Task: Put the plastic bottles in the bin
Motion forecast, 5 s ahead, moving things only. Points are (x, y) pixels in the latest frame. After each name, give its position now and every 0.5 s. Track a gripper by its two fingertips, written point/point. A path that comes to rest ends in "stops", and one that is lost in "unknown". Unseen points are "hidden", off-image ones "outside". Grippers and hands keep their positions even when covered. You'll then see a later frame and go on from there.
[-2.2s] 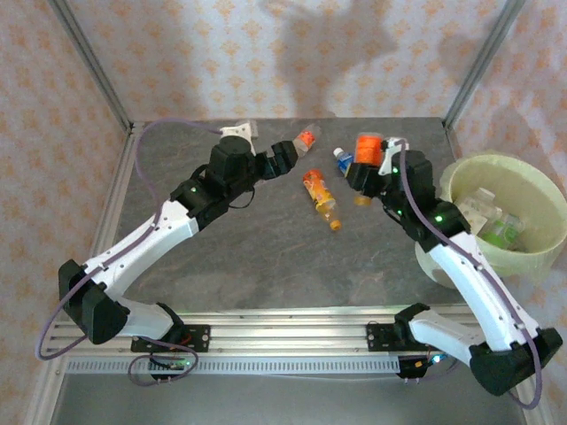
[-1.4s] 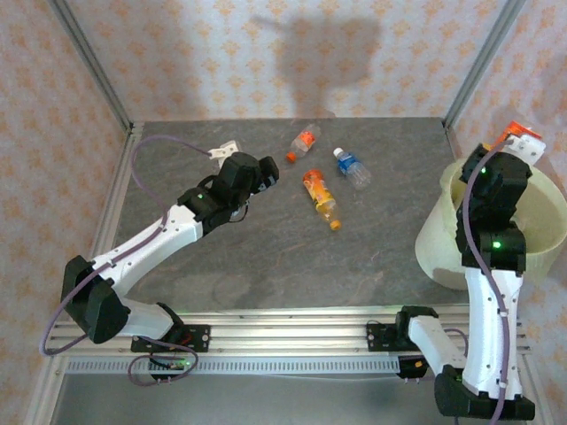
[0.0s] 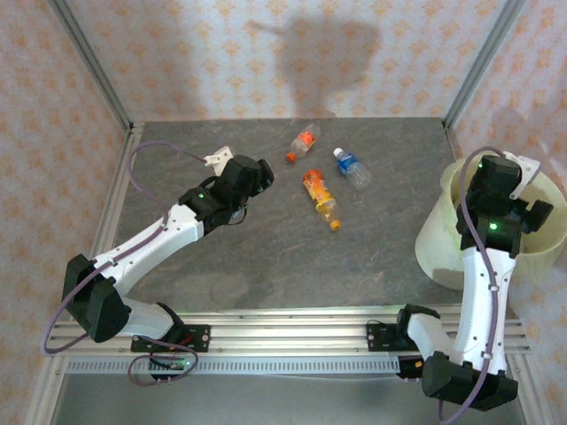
orange and yellow juice bottle: (321, 197) (321, 197) (321, 197) (321, 197) (321, 197) (334, 176) hidden hidden hidden (537, 179) (526, 202)
robot's left gripper: (232, 185)/(261, 169) (230, 186)/(259, 170) (221, 206)/(250, 190) (208, 221)/(235, 203) (202, 222)/(229, 203) (204, 220)/(232, 203) (213, 218)/(240, 201) (213, 218)/(241, 201) (226, 217)/(254, 202) (243, 213)/(270, 199) (250, 214)/(277, 200)
robot's right gripper: (496, 188)/(539, 207) (442, 160)/(478, 180) (330, 162)/(361, 164) (300, 184)/(326, 177) (305, 187)/(323, 181) (319, 152)/(335, 149) (386, 101)/(404, 104) (469, 71)/(492, 75) (523, 125)/(545, 131) (524, 155)/(548, 155) (491, 166)/(535, 165)

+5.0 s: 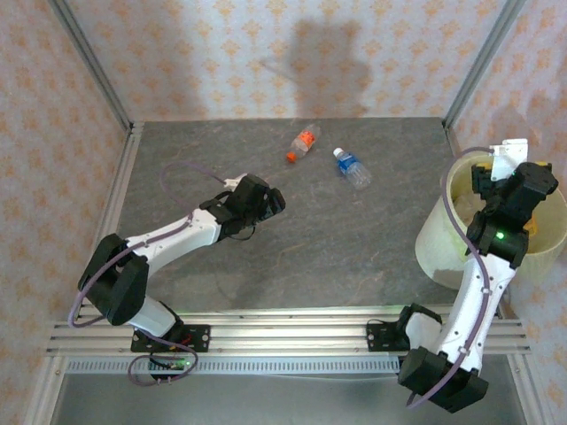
orange and yellow juice bottle: (526, 202) hidden (493, 197) (487, 201) (485, 203) (483, 206) (484, 212) (489, 216) (494, 220) stops
blue-label water bottle: (353, 169) (353, 169) (353, 169) (353, 169) (353, 169) (353, 169) (352, 169) (352, 169) (351, 168) (356, 154) (363, 136)
robot's left gripper: (250, 214)/(277, 200) (252, 211)/(279, 198) (252, 212)/(279, 198) (253, 212)/(280, 198) (253, 213)/(280, 199) (253, 211)/(281, 197) (256, 205)/(283, 192) (242, 209)/(269, 195) (224, 215)/(251, 199) stops
robot's right gripper: (491, 165)/(535, 165) (495, 152)/(531, 170) (492, 148)/(521, 168) (482, 147)/(515, 172) (468, 153)/(495, 178) (468, 149)/(495, 175) (414, 131)/(442, 146) (332, 156)/(361, 154) (335, 170)/(360, 161) (334, 172)/(353, 166) (342, 163)/(356, 159)

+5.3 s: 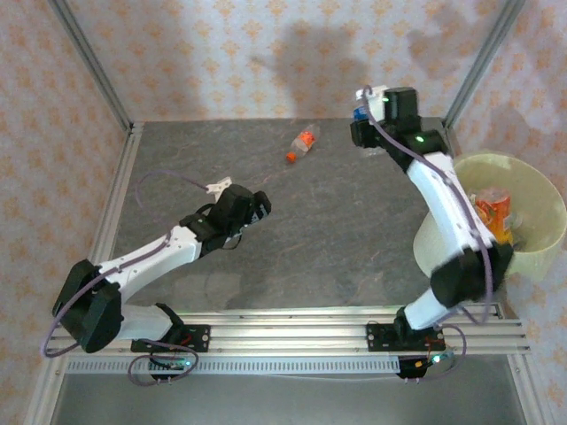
orange and yellow juice bottle: (494, 220) hidden hidden (519, 231) (524, 237) (523, 237) (518, 235) stops
blue-label water bottle: (367, 126) (472, 129) hidden hidden hidden hidden hidden hidden (495, 191) stops
robot's left gripper: (234, 214)/(262, 200) (256, 203)/(284, 191) (260, 201)/(288, 190) (259, 203)/(287, 192) (260, 203)/(289, 192) (260, 203)/(289, 193) (262, 202)/(291, 193) (283, 152)/(313, 149) (280, 146)/(307, 154) (281, 151)/(302, 160) (292, 156)/(298, 158)
robot's right gripper: (357, 128)/(375, 124) (481, 121)/(502, 131) (494, 150)/(506, 168) (504, 149)/(522, 187) (505, 165)/(523, 203) (500, 137)/(528, 170) (452, 147)/(483, 169) (403, 129)/(432, 145) (362, 141)/(384, 156) (362, 143)/(386, 158) (366, 146)/(391, 161)

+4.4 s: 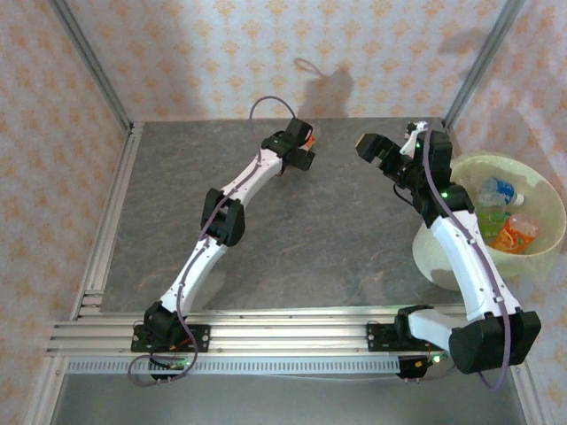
clear bottle with orange cap and label: (304, 143) (303, 144) (309, 148) (331, 158) (355, 166) (385, 161) (481, 144) hidden (535, 207) (532, 209) hidden
robot's left gripper: (279, 147)/(303, 158) (291, 155)/(299, 158) (287, 169)/(294, 170) (321, 177)/(327, 180) (343, 184)/(349, 188) (341, 178)/(357, 190) (307, 143)/(339, 158) (308, 155)/(340, 167) (309, 161)/(341, 172) stops
robot's right gripper: (362, 142)/(385, 157) (364, 146)/(389, 160) (370, 146)/(395, 162) (354, 151)/(371, 172) (356, 152)/(370, 171) (372, 152)/(381, 162) (513, 135)/(531, 147) (557, 184)/outside (553, 180)/outside (522, 177)/(557, 182) (510, 167)/(556, 178)

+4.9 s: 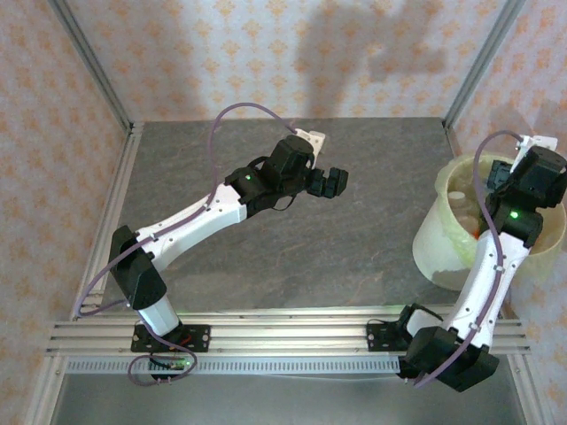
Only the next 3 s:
robot's left gripper: (310, 165)/(342, 174) (272, 168)/(306, 171) (190, 172)/(226, 158) (123, 215)/(154, 198) (148, 219)/(178, 208) (163, 205)/(194, 198) (163, 202)/(194, 196)
robot's right gripper: (512, 169)/(553, 177) (474, 135)/(516, 152) (370, 134)/(402, 135) (355, 194)/(385, 197) (380, 204)/(410, 209) (380, 195)/(410, 200) (385, 195)/(414, 203)

